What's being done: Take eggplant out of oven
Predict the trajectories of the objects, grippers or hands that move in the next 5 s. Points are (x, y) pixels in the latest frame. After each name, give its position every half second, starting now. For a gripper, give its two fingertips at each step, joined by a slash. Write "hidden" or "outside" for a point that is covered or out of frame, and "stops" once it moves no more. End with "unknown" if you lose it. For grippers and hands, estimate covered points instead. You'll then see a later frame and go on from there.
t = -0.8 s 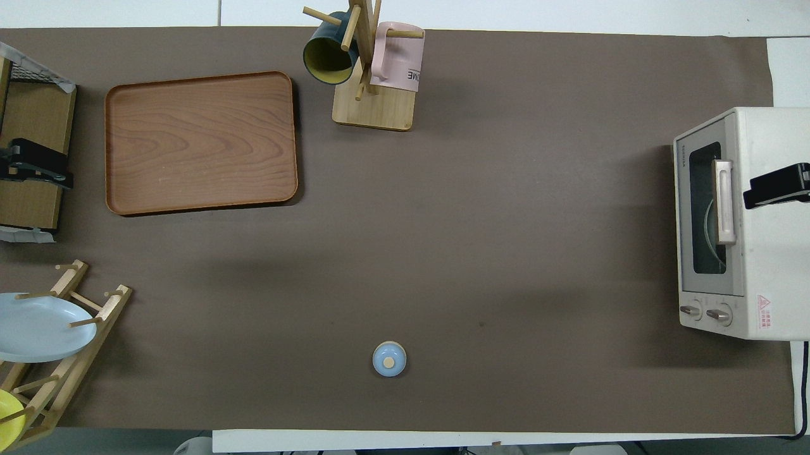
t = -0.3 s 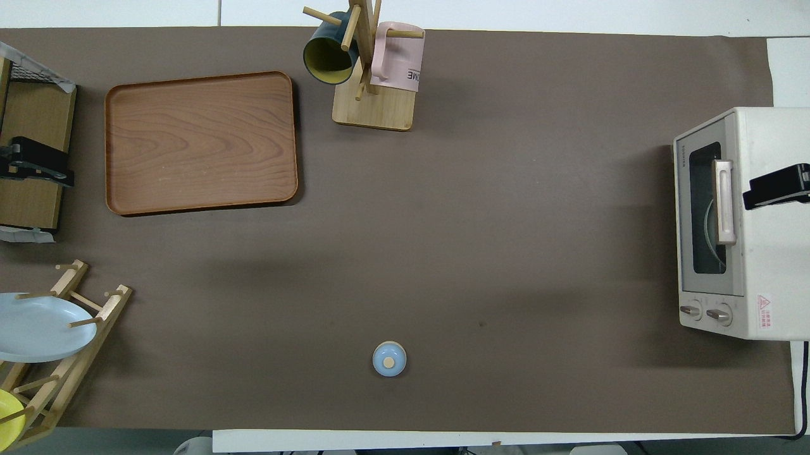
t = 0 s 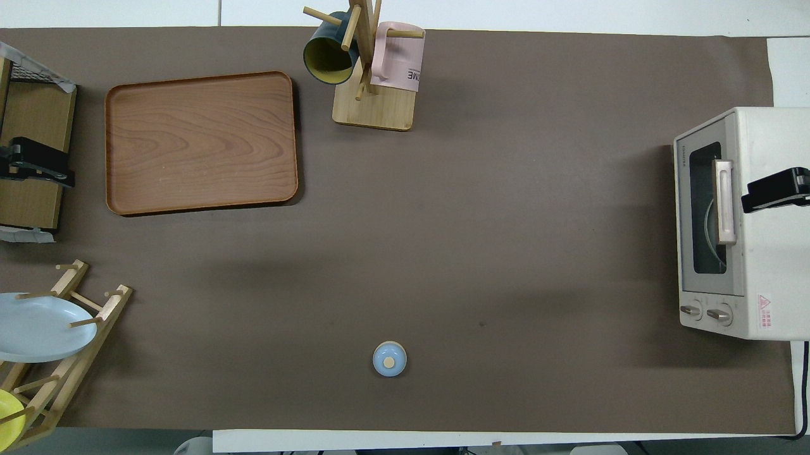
toaster oven door: (709, 206) (709, 206) (709, 206) (680, 208) (651, 211) (639, 215) stops
pale green plate: (749, 230) (749, 230) (749, 230) (732, 231) (713, 231) (699, 231) (698, 231) (695, 230) (660, 225) (513, 216) (385, 230)
dark purple eggplant: hidden hidden hidden hidden hidden hidden hidden hidden hidden (560, 212) (424, 243)
robot's right gripper: outside/(749, 205) (733, 190)/(719, 191) (726, 196)/(725, 196) (698, 196)/(698, 196) (605, 189)/(604, 189) (563, 178)/(558, 178) (662, 195)/(639, 190) (655, 208)/(635, 203) (639, 207)/(637, 206) (466, 196)/(464, 195) (343, 213)/(341, 213)

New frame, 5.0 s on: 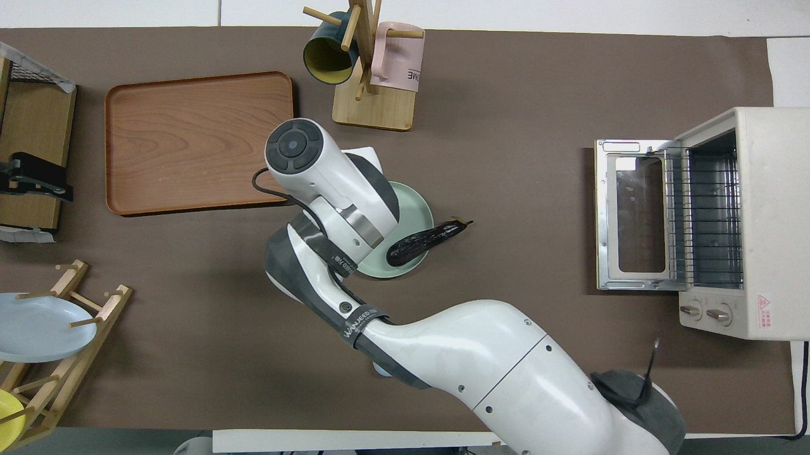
toaster oven door: (639, 215) (639, 215) (639, 215) (639, 215) (639, 215) (639, 215) (670, 211) (702, 207) (709, 206) stops
pale green plate: (386, 230) (358, 230) stops
dark purple eggplant: (425, 243) (396, 243) (395, 243) (395, 243) (395, 243) (395, 243) (395, 243) (395, 243) (395, 242) (397, 247) (345, 221)
robot's left gripper: (64, 194)/outside (93, 198)/(30, 212) (258, 186)/(218, 217) (283, 185)/(248, 220) (283, 185)/(248, 220) (312, 192)/(286, 233) (359, 201)/(346, 247) (393, 231)/(389, 273) (379, 221)/(377, 262) (379, 228)/(377, 265) (351, 218)/(347, 239)
robot's right gripper: (346, 213)/(345, 212) (306, 216)/(285, 202) (437, 175)/(411, 165) (580, 181)/(578, 181) (584, 206)/(583, 206) (588, 214)/(587, 214) (604, 212)/(602, 212) (754, 205)/(733, 205) outside/(798, 200) outside/(762, 200) outside/(767, 205)

